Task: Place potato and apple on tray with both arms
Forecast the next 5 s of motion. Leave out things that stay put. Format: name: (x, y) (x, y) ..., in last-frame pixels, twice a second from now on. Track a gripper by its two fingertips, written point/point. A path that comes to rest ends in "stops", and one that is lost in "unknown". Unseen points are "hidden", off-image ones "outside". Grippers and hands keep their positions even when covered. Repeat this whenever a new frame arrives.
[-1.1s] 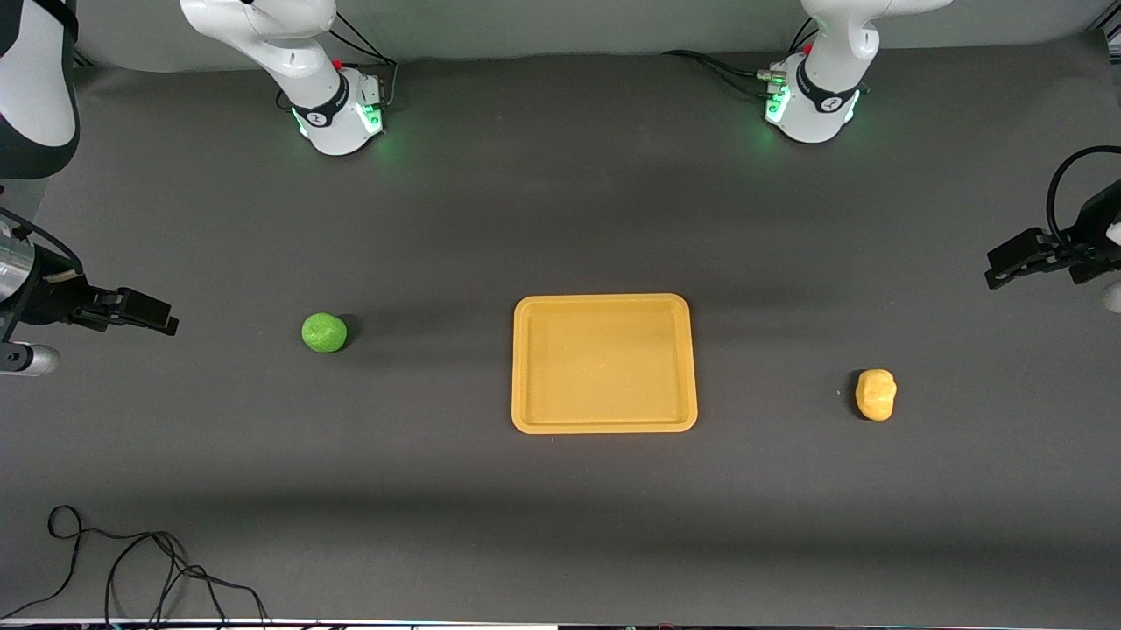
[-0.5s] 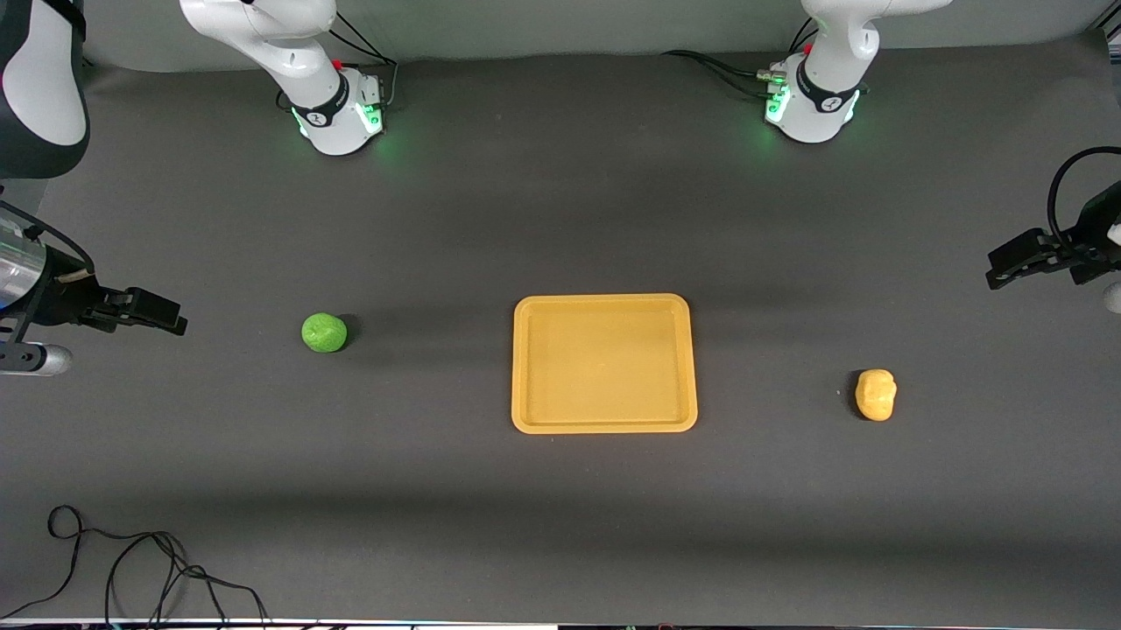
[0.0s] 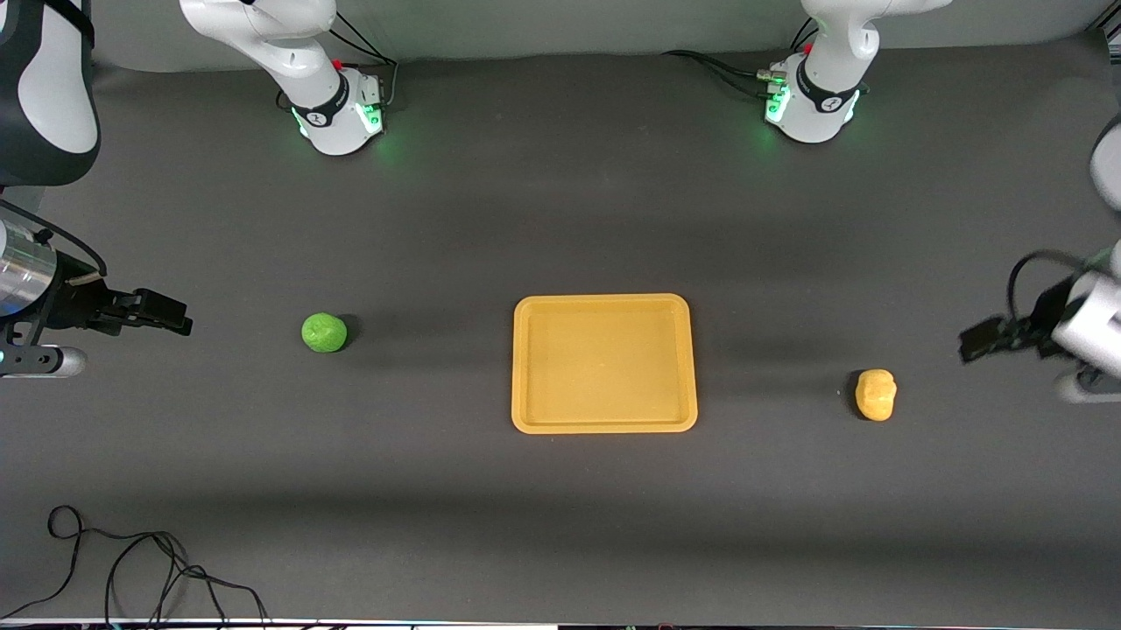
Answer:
green apple: (324, 333) (324, 333) (324, 333) (324, 333) (324, 333) (324, 332) (326, 329) (321, 322) (362, 345) (431, 365) (522, 383)
yellow potato: (876, 394) (876, 394) (876, 394) (876, 394) (875, 394) (868, 390) (854, 370) (741, 356) hidden hidden hidden
robot's left gripper: (966, 356)/(1036, 352) (914, 410)/(973, 407) (874, 413)/(926, 411) (860, 400)/(910, 399) (855, 398)/(895, 397) (861, 399)/(889, 399) (843, 375)/(873, 375) (728, 360)/(757, 357) (668, 363)/(695, 359) (658, 363)/(685, 360) (650, 366)/(696, 361)
robot's right gripper: (123, 328)/(187, 329) (110, 329)/(174, 331) (154, 353)/(213, 352) (245, 390)/(296, 388) (290, 375)/(336, 372) (305, 346)/(349, 342) (304, 343)/(348, 336) (305, 335)/(339, 330) (322, 354)/(360, 349) (419, 369)/(457, 371) (501, 390)/(536, 399)

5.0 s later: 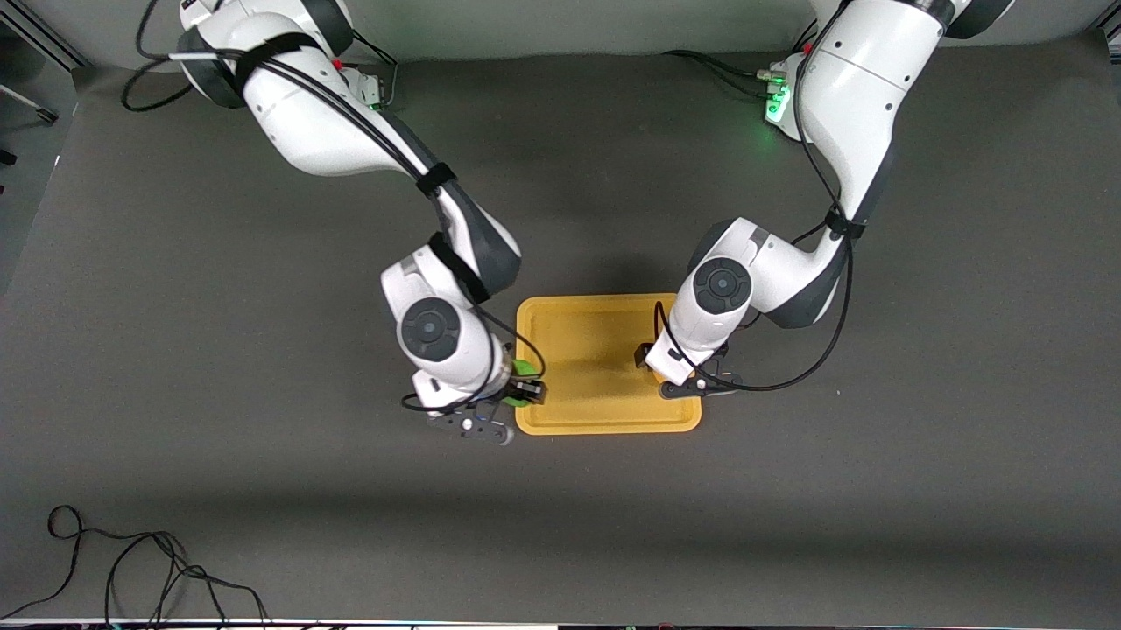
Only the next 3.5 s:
green apple: (520, 383) (561, 382) (578, 377) (592, 373) stops
robot's left gripper: (650, 366)/(696, 360) (740, 386)/(797, 379) (896, 306)/(968, 302) (921, 280)/(996, 276) (920, 270)/(994, 266) (937, 272)/(1009, 266) (931, 271)/(1003, 266) (921, 269)/(994, 265)
robot's right gripper: (500, 390)/(535, 399) (559, 371)/(590, 382) (570, 368)/(601, 381) (562, 365)/(603, 385) (408, 333)/(464, 350) (232, 313)/(290, 325) (147, 312)/(204, 315) (159, 294)/(218, 294)

